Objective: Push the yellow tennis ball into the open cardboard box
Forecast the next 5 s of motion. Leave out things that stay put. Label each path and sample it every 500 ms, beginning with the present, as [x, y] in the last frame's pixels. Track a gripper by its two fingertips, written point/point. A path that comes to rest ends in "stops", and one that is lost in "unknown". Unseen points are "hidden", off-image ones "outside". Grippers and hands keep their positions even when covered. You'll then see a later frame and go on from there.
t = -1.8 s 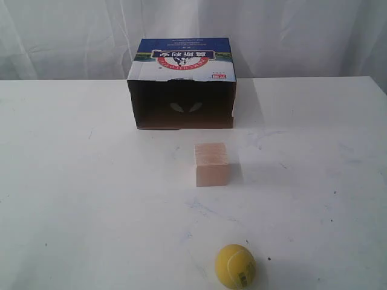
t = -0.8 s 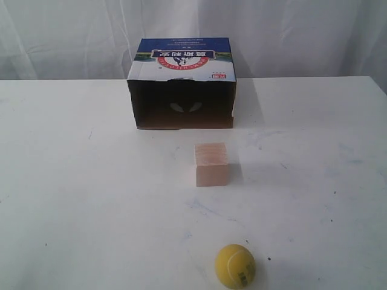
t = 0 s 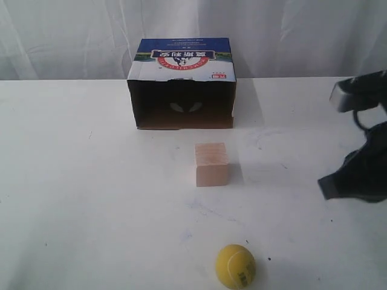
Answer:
yellow tennis ball: [235, 266] [235, 266] [235, 266] [235, 266] [235, 266] [235, 266] [230, 262] [226, 262] [216, 262] [184, 251] [140, 231]
robot's left gripper: outside outside outside [89, 109]/[91, 109] [97, 147]/[99, 147] [109, 140]/[110, 141] stops
robot's right gripper: [328, 193]/[328, 193] [291, 274]/[291, 274] [289, 276]/[289, 276] [278, 275]/[278, 275] [275, 269]/[275, 269] [257, 270]/[257, 270] [243, 247]/[243, 247] [259, 266]/[259, 266] [241, 289]/[241, 289] [216, 277]/[216, 277] [171, 285]/[171, 285]

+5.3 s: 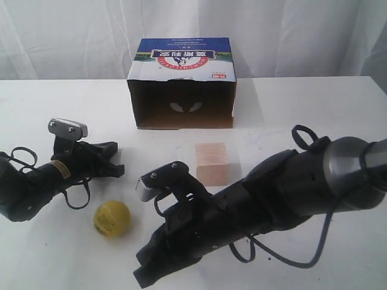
yellow tennis ball: [112, 219] [97, 212] [82, 205] [74, 196] [83, 200] hidden hidden [114, 183] hidden [151, 134] [155, 123]
robot's left gripper: [120, 147]/[121, 147] [48, 137]/[49, 137] [71, 185]/[71, 186] [62, 183]/[63, 184] [74, 165]/[75, 166] [79, 168]/[80, 169] [80, 163]/[81, 163] [77, 159]/[78, 159] stops
robot's right gripper: [136, 263]/[136, 263] [113, 257]/[113, 257] [121, 248]/[121, 248] [121, 248]/[121, 248] [96, 237]/[96, 237] [41, 233]/[41, 233] [55, 216]/[55, 216] [71, 171]/[71, 171] [70, 185]/[70, 185] [137, 173]/[137, 173] [141, 123]/[142, 123]

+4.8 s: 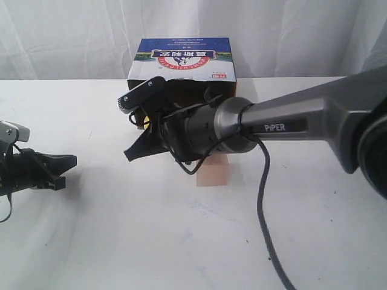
yellow tennis ball: [155, 123] hidden hidden hidden [190, 111] hidden [194, 81] [184, 82] [167, 84] [164, 85] [174, 85]
robot's left gripper: [77, 159]/[78, 159] [74, 156]/[75, 156] [74, 156]/[75, 156] [75, 156]/[76, 157] [74, 156]/[76, 156] [39, 144]/[40, 144] outside outside stops
robot's right gripper: [152, 134]/[152, 134] [136, 145]/[136, 145] [131, 179]/[131, 179] [155, 137]/[155, 137] [126, 140]/[126, 140] [148, 95]/[148, 94] [296, 33]/[296, 33] outside outside outside outside

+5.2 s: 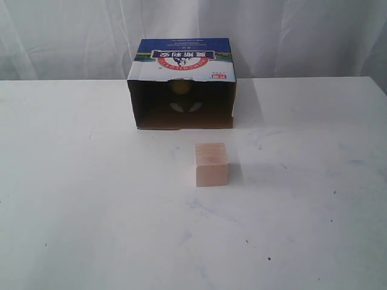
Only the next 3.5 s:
yellow tennis ball: [180, 85] [186, 85] [175, 85] [163, 85] [166, 86] [176, 87] [173, 87] [165, 87]

